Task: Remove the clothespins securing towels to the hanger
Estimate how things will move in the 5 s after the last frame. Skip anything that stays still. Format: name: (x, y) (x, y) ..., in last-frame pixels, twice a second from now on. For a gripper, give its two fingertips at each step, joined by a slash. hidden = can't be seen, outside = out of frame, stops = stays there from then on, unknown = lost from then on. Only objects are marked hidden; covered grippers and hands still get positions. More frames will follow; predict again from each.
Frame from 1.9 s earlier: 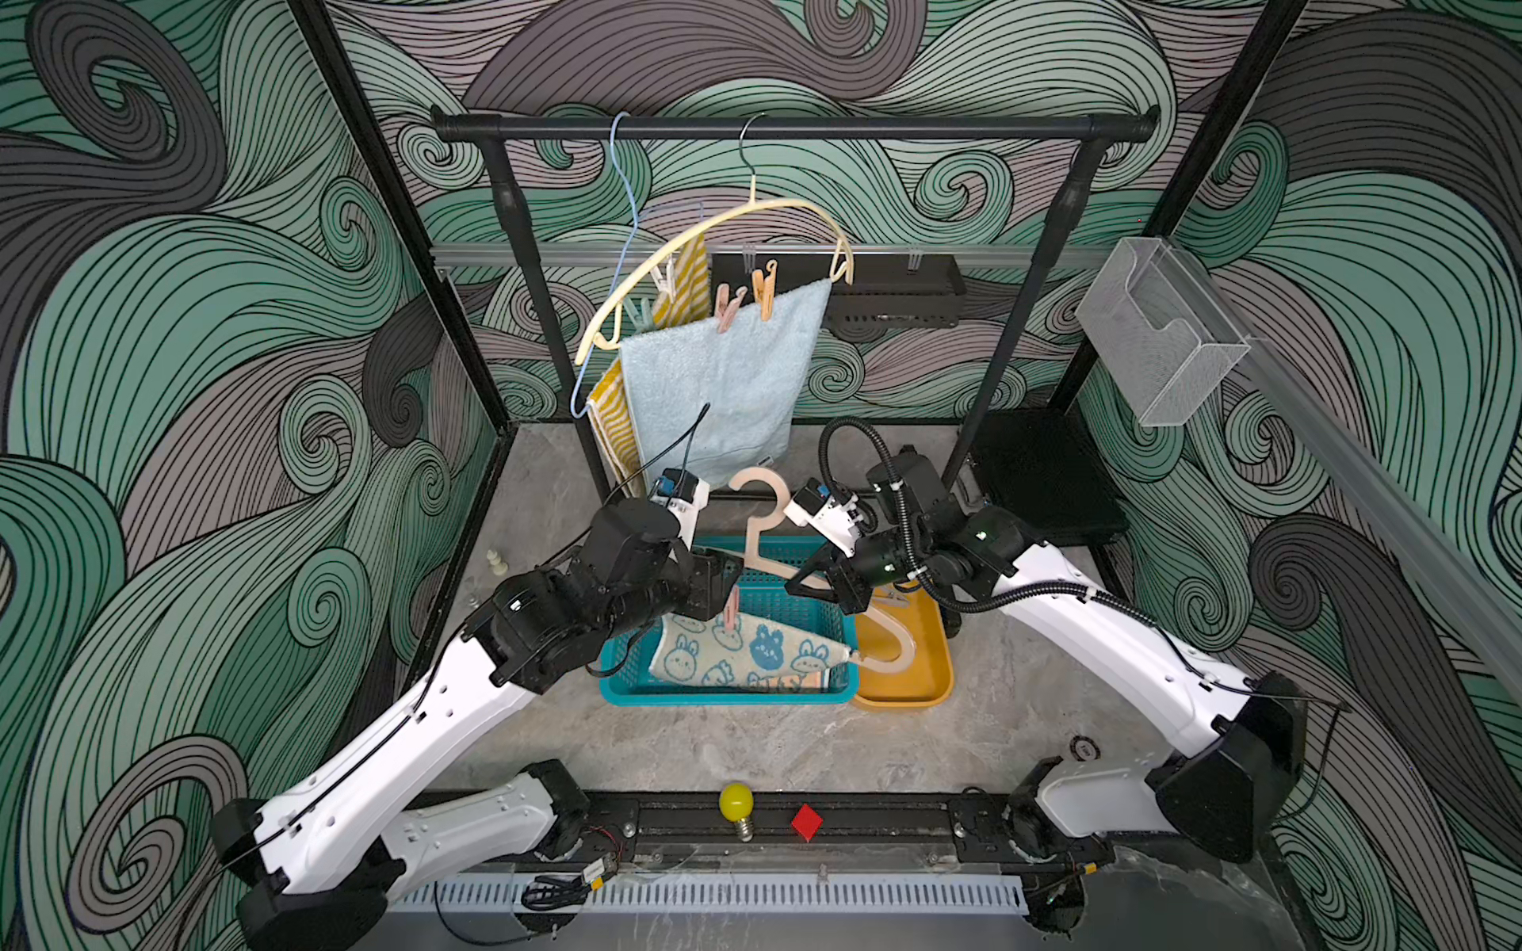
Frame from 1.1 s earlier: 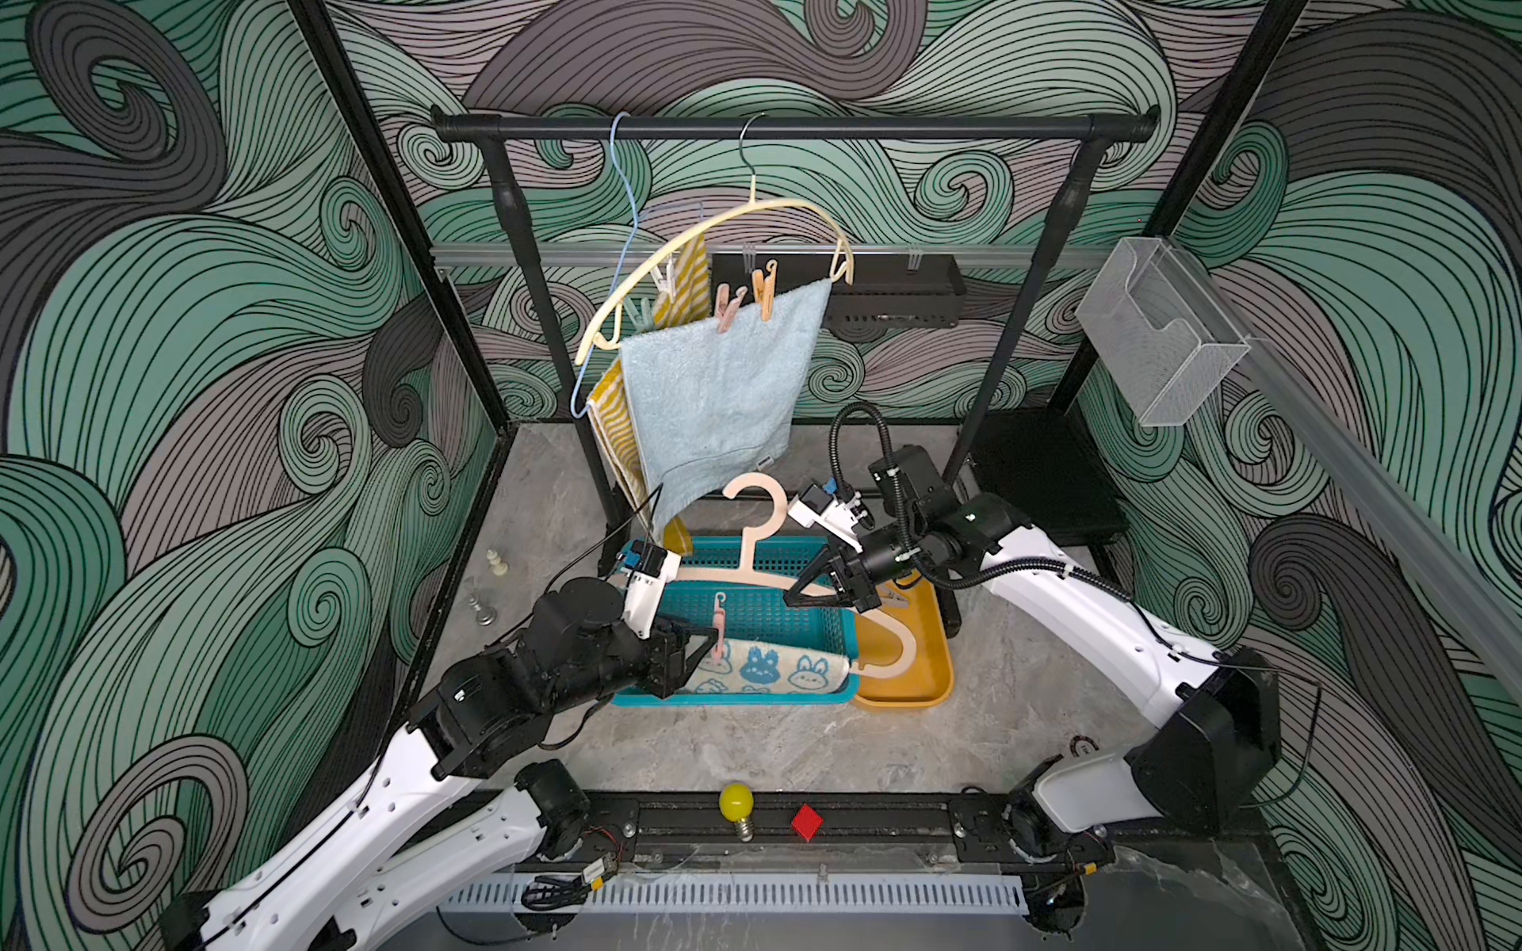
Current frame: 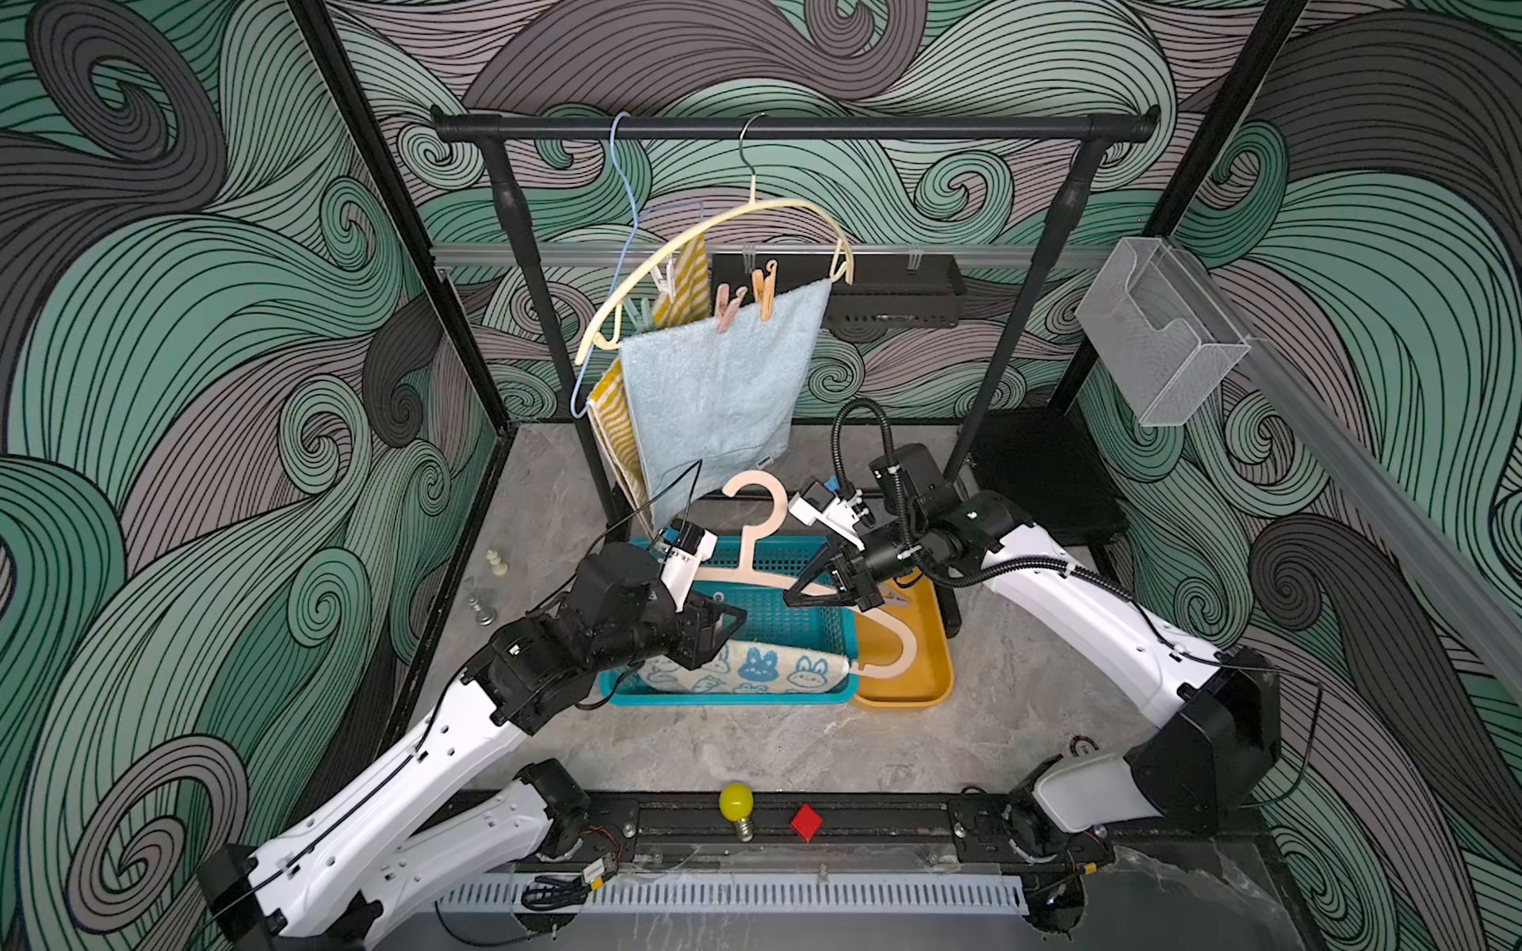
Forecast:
pink plastic hanger: (761, 587) (763, 585) (766, 587) (764, 586) (761, 581) (757, 576) (754, 577) (754, 573) (754, 562) (756, 555) (754, 544)
bunny print towel: (747, 668) (747, 668) (747, 670) (744, 669) (741, 666) (739, 662) (737, 660) (738, 657) (740, 650) (742, 645) (740, 635)
robot's left gripper: (719, 605)/(743, 616) (729, 608)/(750, 618) (739, 620)/(749, 626) (739, 620)/(748, 625) (735, 608)/(744, 612) (723, 595)/(733, 597) (717, 578)/(727, 580) (715, 586)/(724, 588) (720, 614)/(726, 616) (718, 606)/(724, 609) (746, 618)/(752, 621)
robot's right gripper: (786, 599)/(786, 597) (788, 598)/(787, 596) (789, 601)/(789, 599) (789, 600)/(788, 598) (786, 593)/(785, 591) (782, 588)/(782, 586) (778, 591)/(779, 589) (778, 584)/(779, 583) (779, 576)/(780, 574) (785, 574)/(786, 572) (783, 560)/(785, 558)

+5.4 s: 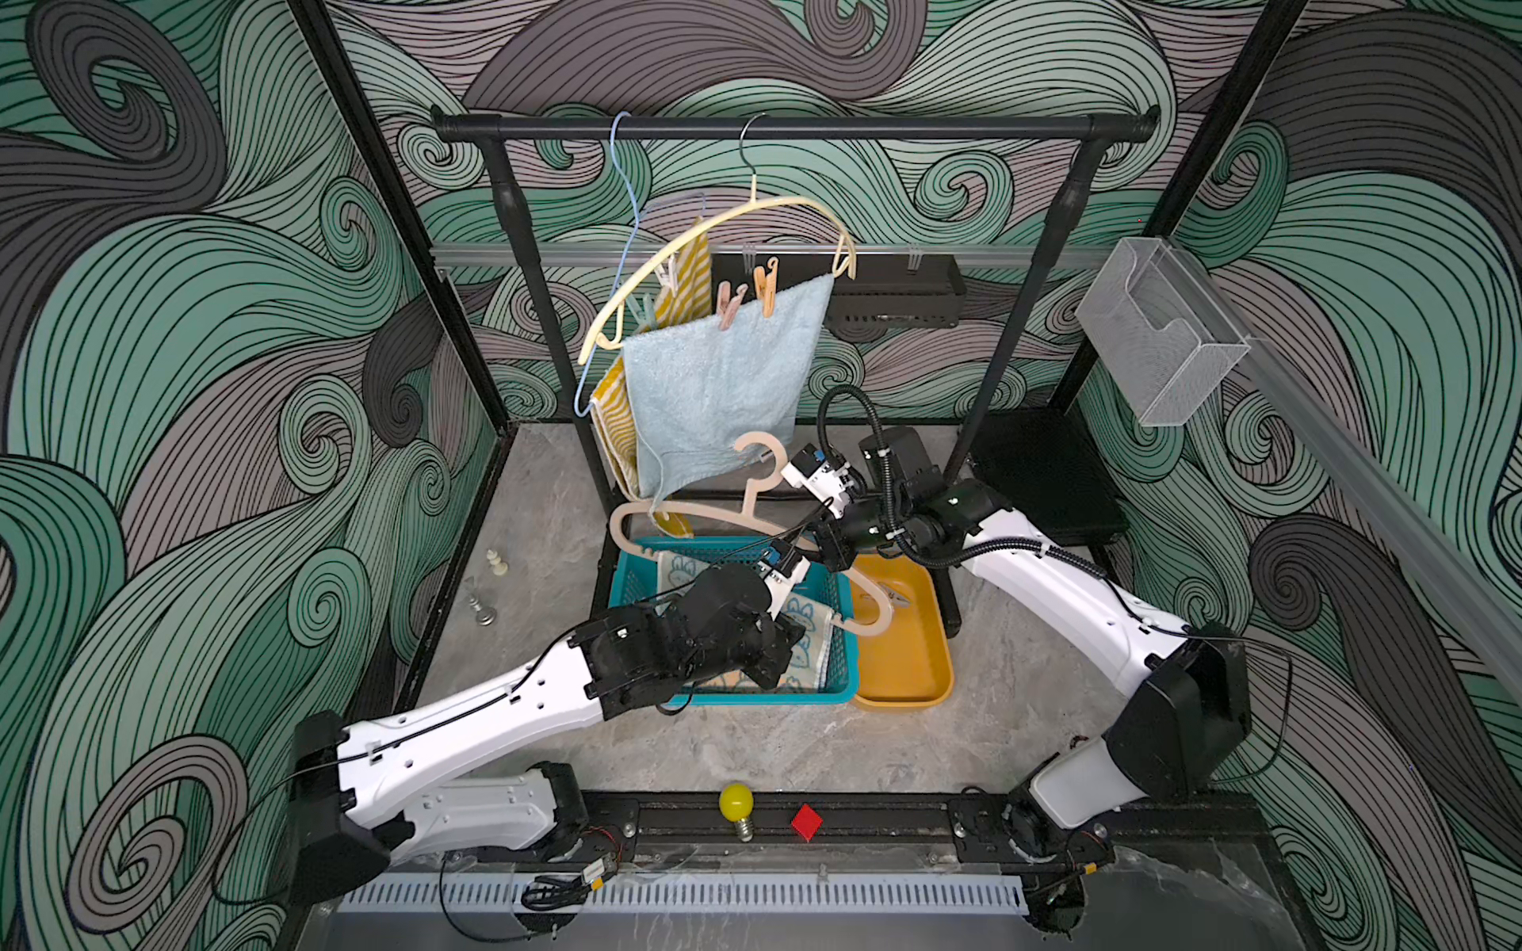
robot's left gripper: (793, 625)/(799, 630) (844, 630)/(850, 635) (888, 624)/(894, 628) (903, 610)/(910, 614) (894, 600)/(919, 614) (885, 595)/(912, 610) (862, 594)/(889, 609) (806, 590)/(831, 600) (684, 608)/(714, 610) (632, 611)/(660, 608) (654, 594)/(677, 594)
robot's right gripper: (780, 547)/(781, 545) (767, 543)/(768, 542) (776, 545)/(777, 543) (782, 539)/(783, 538) (777, 537)/(778, 536) (777, 530)/(778, 529) (782, 528)/(783, 526) (791, 529)/(792, 527) (807, 550)/(808, 548) (820, 558)/(820, 556) (823, 559)/(823, 557)

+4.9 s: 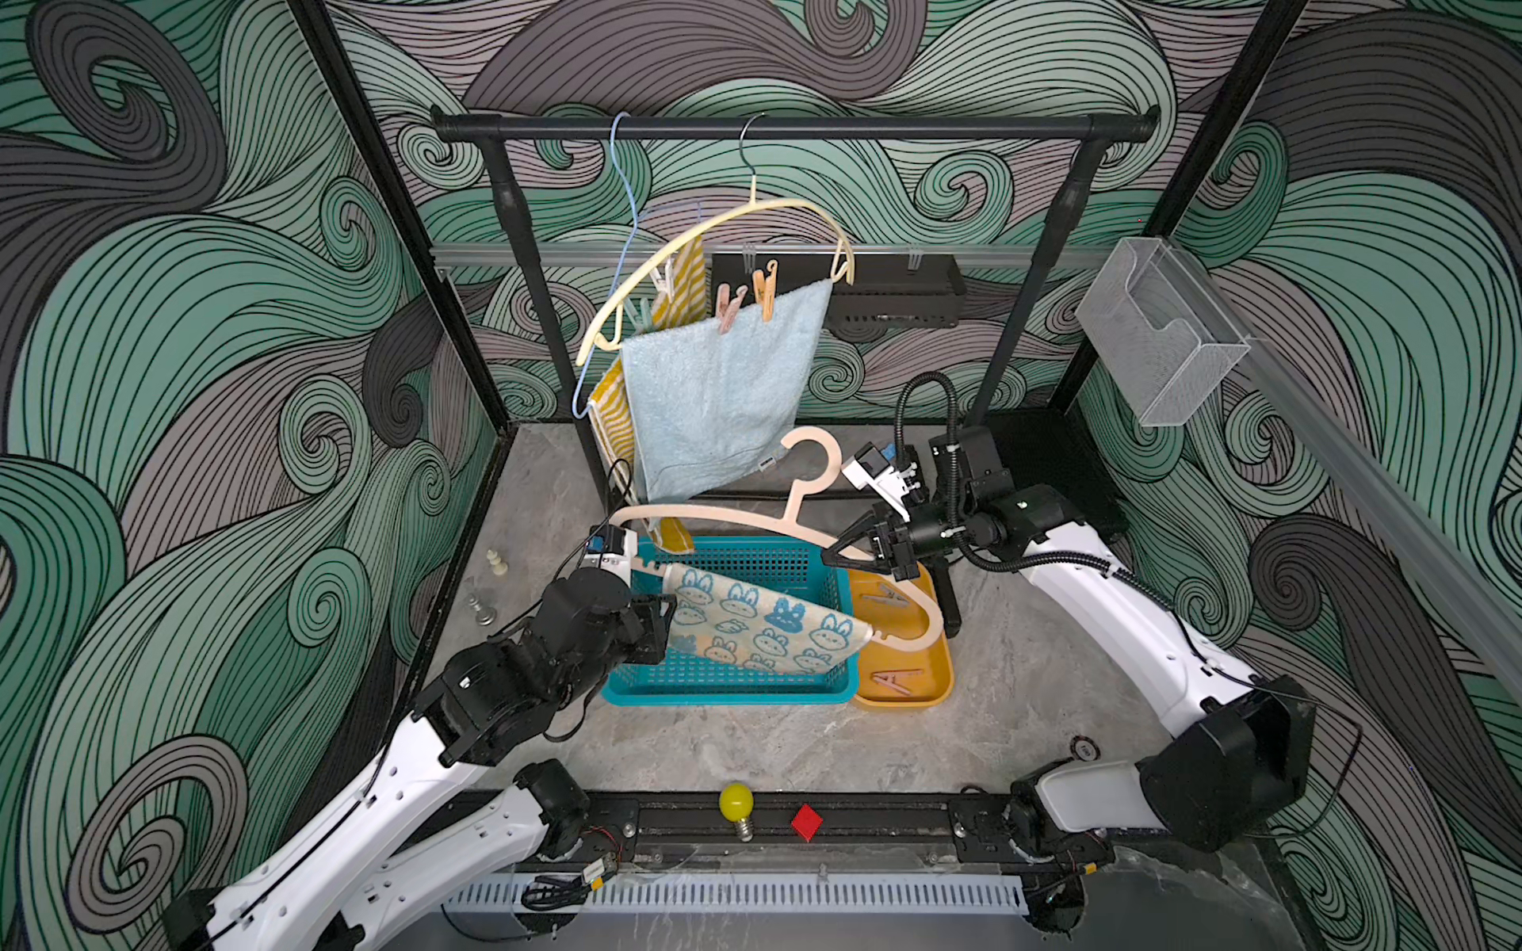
pink plastic hanger: (780, 537) (781, 539) (782, 536) (782, 534) (783, 532) (790, 528) (798, 524) (809, 519) (828, 513) (849, 504) (859, 497)
bunny print towel: (756, 623) (756, 625) (756, 625) (756, 625) (756, 625) (744, 615) (724, 599) (689, 575) (646, 569) (633, 584) (723, 582)
robot's left gripper: (650, 600)/(674, 600) (661, 579)/(685, 580) (672, 579)/(694, 581) (690, 581)/(691, 582) (697, 581)/(699, 581) (690, 564)/(692, 564) (657, 542)/(659, 543) (626, 518)/(627, 518) (597, 484)/(599, 485) (604, 475)/(606, 476) (685, 511)/(687, 512)
robot's right gripper: (823, 558)/(823, 556) (823, 559)/(823, 558) (823, 559)/(823, 558) (824, 559)/(824, 557) (823, 552)/(824, 551) (823, 543)/(824, 542) (832, 542)/(833, 540) (843, 538)/(844, 536) (858, 528)/(859, 526) (880, 513)/(882, 512) (887, 506)/(889, 505)

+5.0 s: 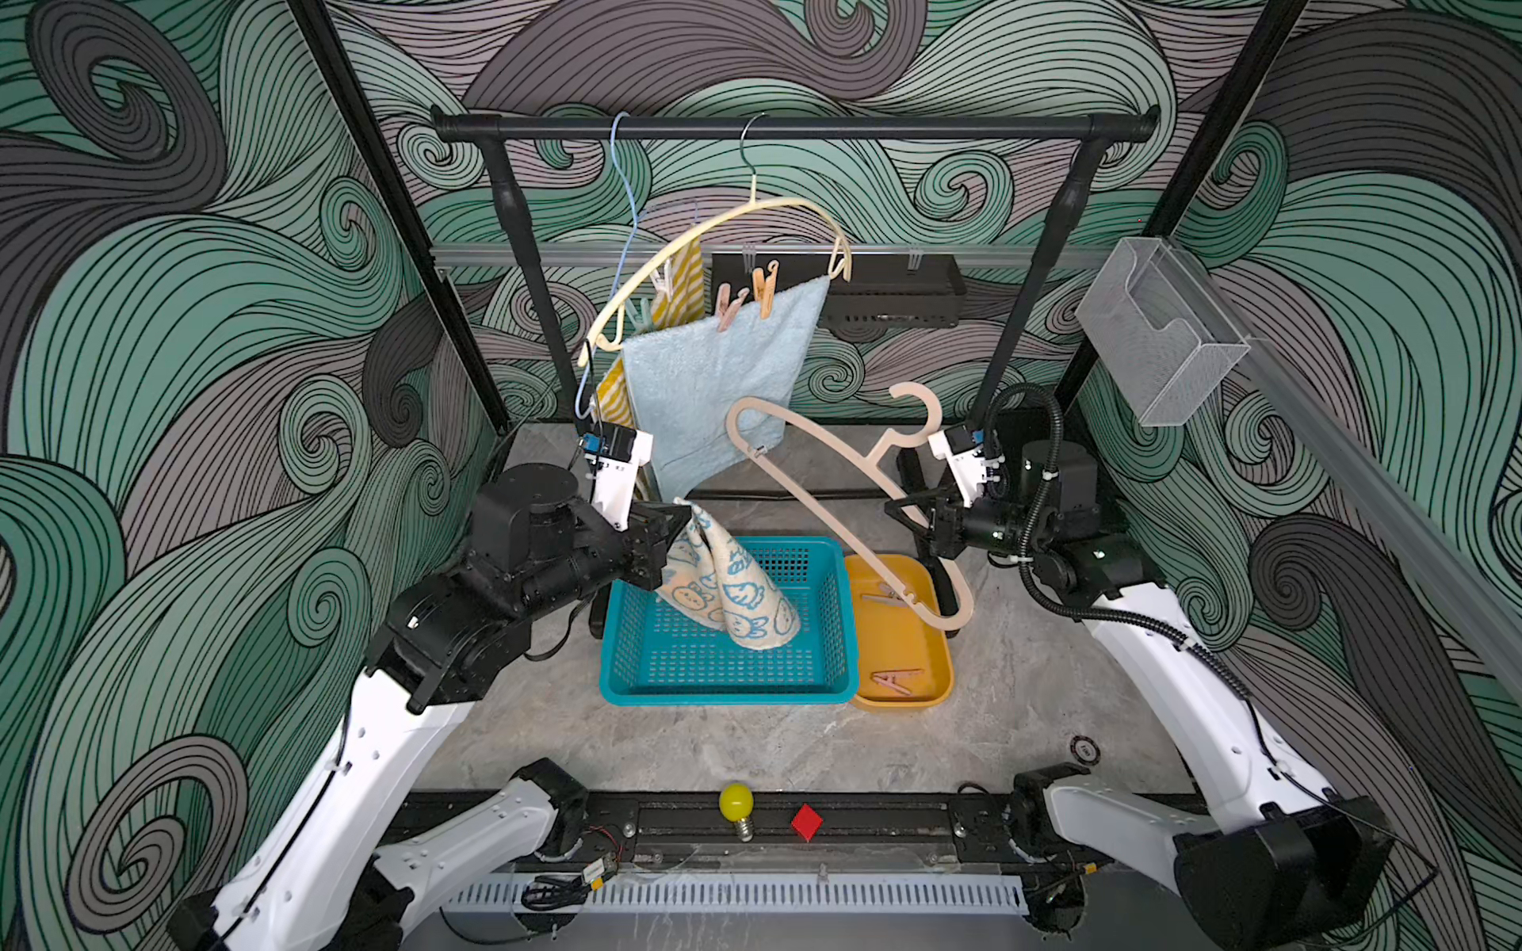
pink plastic hanger: (859, 497) (859, 495) (859, 497) (856, 500) (856, 508) (868, 540) (874, 562) (871, 566) (865, 560) (858, 546) (851, 532)
bunny print towel: (723, 582) (714, 615) (744, 623) (732, 635) (723, 644) stops
robot's left gripper: (685, 511)/(687, 512) (712, 528)/(713, 528) (726, 555)/(727, 555) (686, 592)/(704, 592) (661, 585)/(693, 585) (725, 546)/(755, 552) (824, 510)/(852, 524) (858, 503)/(882, 519) (870, 518)/(883, 528) (859, 507)/(863, 510) (840, 483)/(845, 486)
robot's right gripper: (887, 506)/(889, 505) (887, 504)/(889, 503) (887, 505)/(889, 505) (883, 508)/(885, 507) (882, 510)/(884, 509) (879, 552)/(881, 551) (888, 572)/(890, 571) (882, 575)/(884, 574) (878, 577)/(880, 576) (881, 589)/(901, 576) (926, 626)/(949, 609)

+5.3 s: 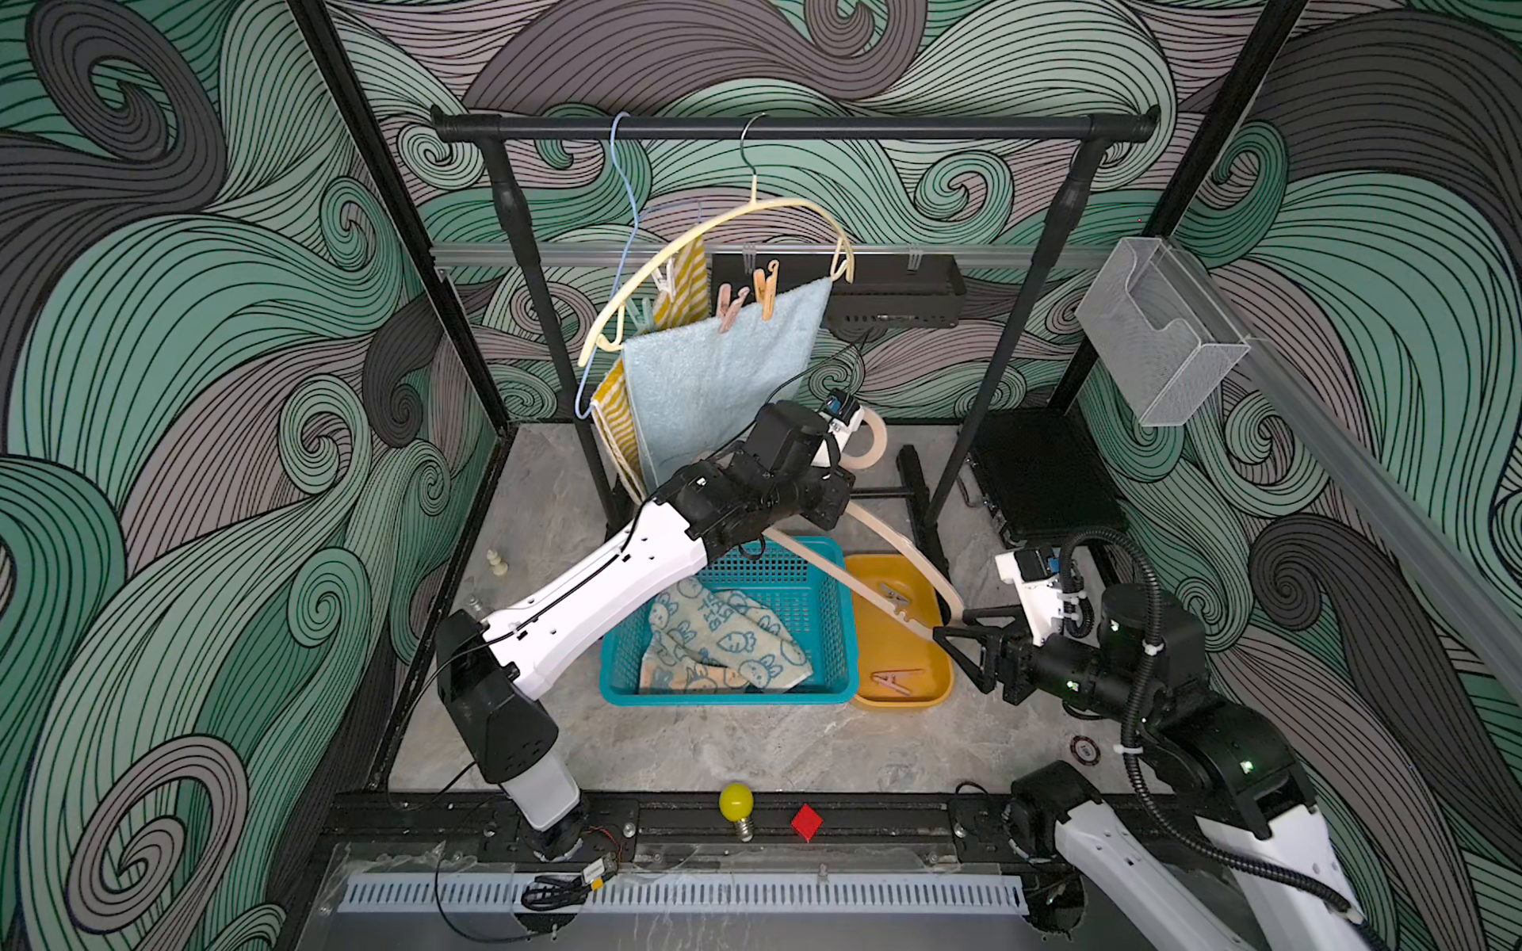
pink plastic hanger: (847, 523) (845, 519) (844, 514) (855, 505) (899, 483) (957, 435) (987, 375) (992, 310) (987, 260) stops
robot's left gripper: (838, 473)/(844, 476) (839, 470)/(844, 473) (841, 463)/(847, 466) (842, 459)/(847, 462) (830, 444)/(863, 460) (807, 442)/(842, 458) (800, 447)/(835, 462) (794, 449)/(829, 463) (791, 453)/(826, 467) stops
robot's right gripper: (933, 631)/(960, 616) (939, 618)/(962, 607) (936, 610)/(950, 602) (941, 602)/(943, 601) (978, 591)/(980, 590) (1037, 566)/(1041, 564) (1049, 504)/(1053, 503) (1043, 437)/(1047, 436) (1043, 403)/(1047, 403) (1027, 390)/(1032, 390) (1031, 394)/(1035, 394)

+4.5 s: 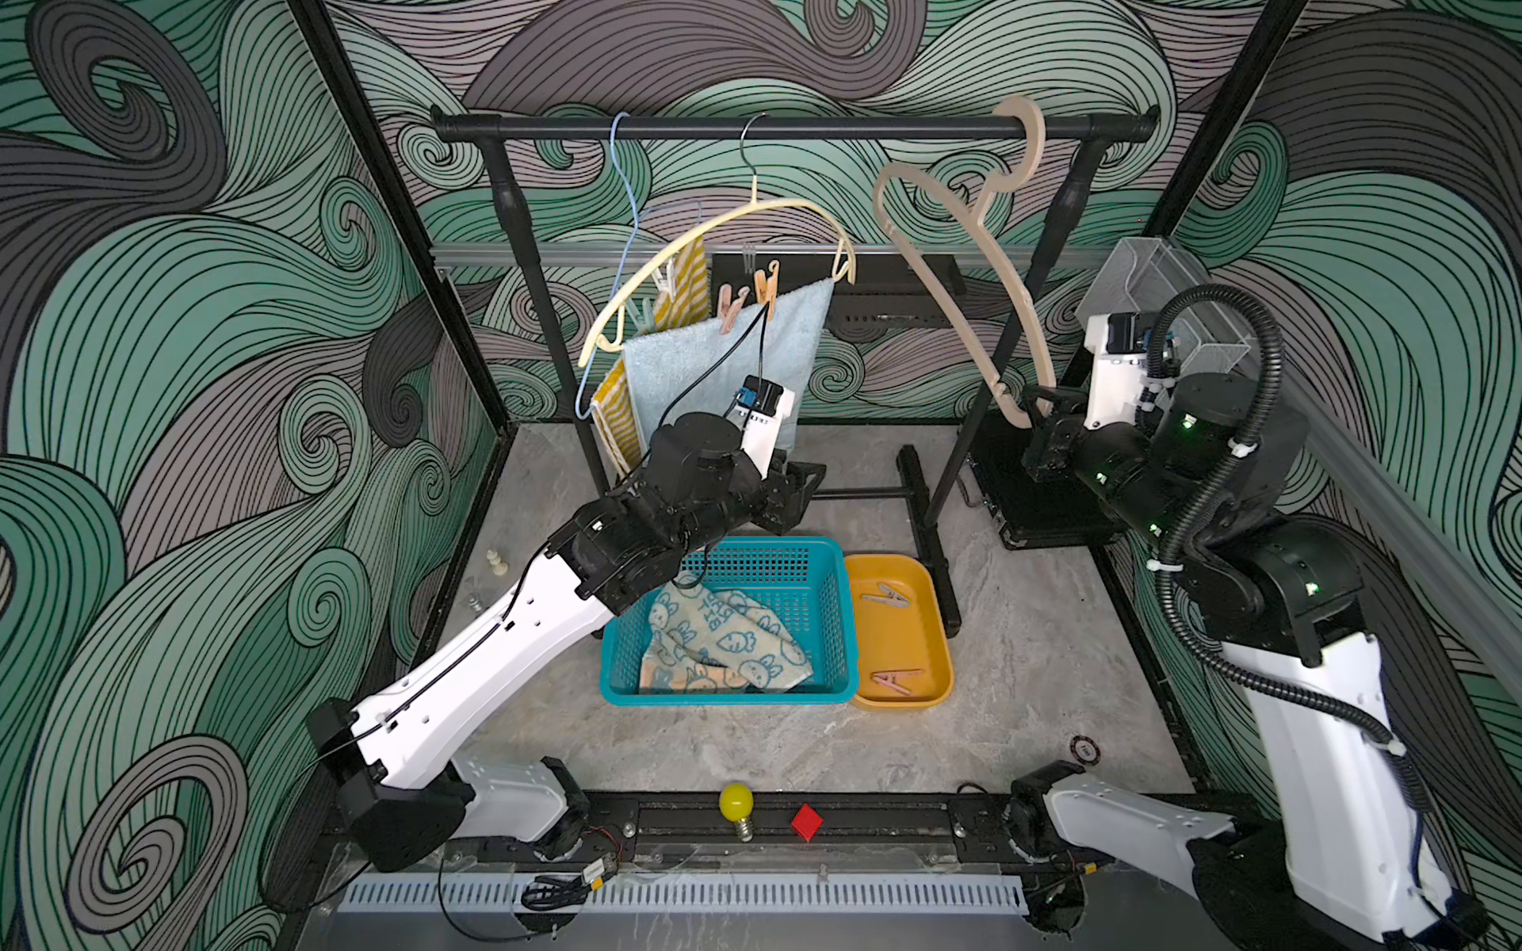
cream plastic hanger: (721, 257) (721, 257) (721, 257) (721, 257) (721, 257) (721, 257) (721, 257) (727, 257) (732, 257) (748, 258) (763, 263)
light blue towel: (721, 392) (721, 392) (721, 392) (721, 392) (721, 392) (721, 392) (721, 392) (724, 393) (728, 394) (749, 392) (771, 384)
dusty pink clothespin: (730, 307) (730, 307) (730, 307) (730, 307) (730, 307) (730, 307) (731, 307) (733, 309) (738, 311) (754, 311) (771, 307)
yellow striped towel: (647, 392) (647, 392) (647, 392) (647, 392) (647, 392) (647, 392) (647, 392) (650, 393) (653, 396) (665, 401) (676, 404)
blue wire hanger: (623, 281) (623, 281) (623, 281) (623, 281) (623, 281) (623, 281) (624, 281) (627, 281) (633, 281) (645, 281) (656, 278)
robot's left gripper: (785, 455)/(820, 470) (782, 455)/(817, 469) (776, 454)/(811, 468) (727, 463)/(765, 474) (629, 493)/(674, 500) (587, 424)/(645, 431) (554, 341)/(609, 336) (601, 336)/(642, 330) (610, 336)/(647, 330) (647, 350)/(680, 346) (714, 401)/(748, 402)
robot's right gripper: (1027, 390)/(1032, 390) (1031, 394)/(1035, 394) (1022, 422)/(1081, 416) (1008, 488)/(1062, 479) (957, 550)/(995, 538) (880, 562)/(908, 542) (829, 546)/(854, 524) (841, 551)/(866, 527) (832, 554)/(859, 532) stops

